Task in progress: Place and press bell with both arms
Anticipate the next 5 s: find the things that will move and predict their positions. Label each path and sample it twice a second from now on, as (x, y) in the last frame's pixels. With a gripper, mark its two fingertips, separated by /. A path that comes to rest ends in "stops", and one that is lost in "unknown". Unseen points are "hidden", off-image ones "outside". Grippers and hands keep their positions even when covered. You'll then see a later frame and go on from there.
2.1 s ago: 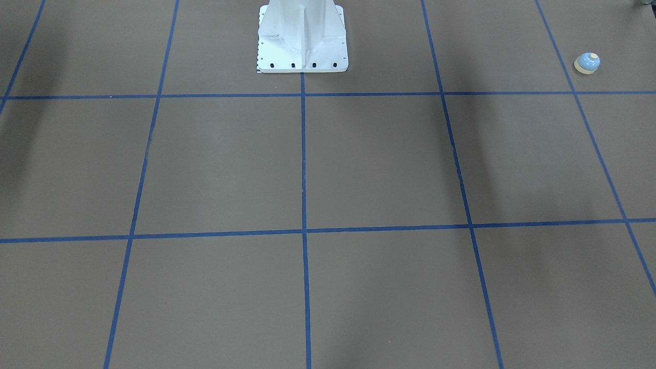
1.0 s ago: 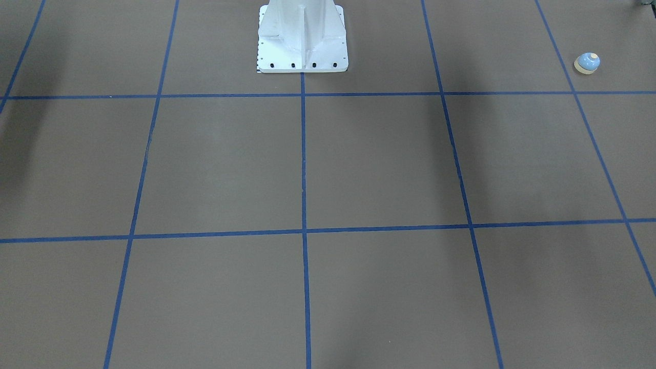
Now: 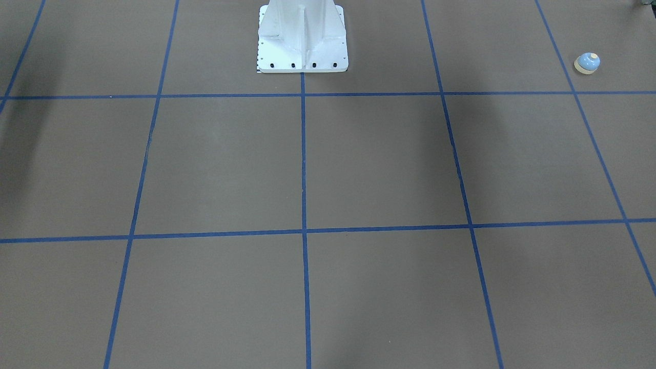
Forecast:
robot's left gripper: outside outside outside outside/(645, 126) outside/(625, 107) (634, 87)/(603, 82) (635, 64)/(605, 60) (631, 61)/(602, 57) (610, 66)/(582, 63) (598, 66)/(570, 63) (600, 66)/(572, 64)

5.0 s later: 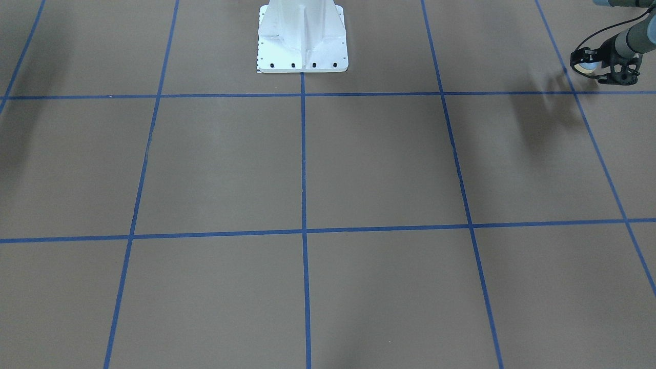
small blue bell: (586, 64) (586, 64) (586, 64) (586, 64) (586, 64) (586, 64) (578, 66) (559, 72) (540, 77) (491, 100) (426, 132)
robot's left gripper: (600, 66)/(572, 64) (604, 66)/(575, 63) (602, 66)/(574, 63) (602, 66)/(573, 63) (600, 66)/(573, 62) (596, 66)/(573, 63) (594, 65)/(574, 62) (584, 47)/(564, 43) (555, 66)/(535, 62) (516, 102)/(493, 98) (464, 123)/(439, 121)

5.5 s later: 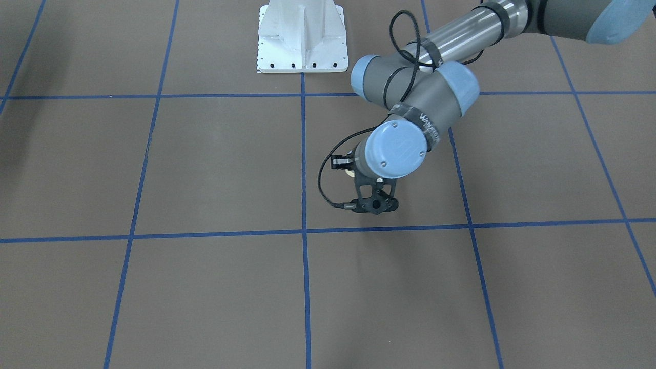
small blue bell: (356, 166) hidden hidden hidden hidden (303, 193) stops
robot's left gripper: (374, 161)/(348, 162) (330, 183)/(304, 185) (317, 188)/(292, 191) (319, 188)/(287, 190) (319, 194)/(281, 196) (359, 195)/(316, 191) (476, 183)/(435, 172) (589, 164)/(548, 156) outside/(633, 127) outside outside
robot's right gripper: outside outside outside outside outside outside outside (10, 153)/outside (137, 147)/(87, 153) (228, 129)/(184, 132) (293, 137)/(253, 137)

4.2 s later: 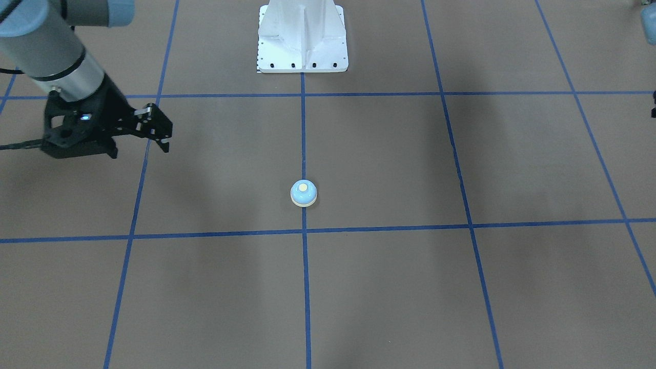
robot's right gripper: (172, 141)/(124, 146) (250, 127)/(207, 129) (311, 150)/(275, 149) (323, 175)/(308, 174) (309, 183)/(309, 183) (304, 188)/(304, 188) (301, 190)/(301, 190) (301, 189)/(301, 189) (308, 185)/(308, 185) (281, 198)/(262, 197) (178, 206)/(131, 210)

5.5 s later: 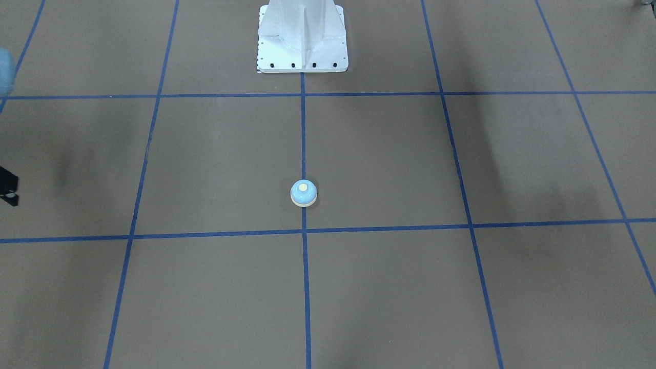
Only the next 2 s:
robot's right gripper: (19, 193)/outside outside outside stops

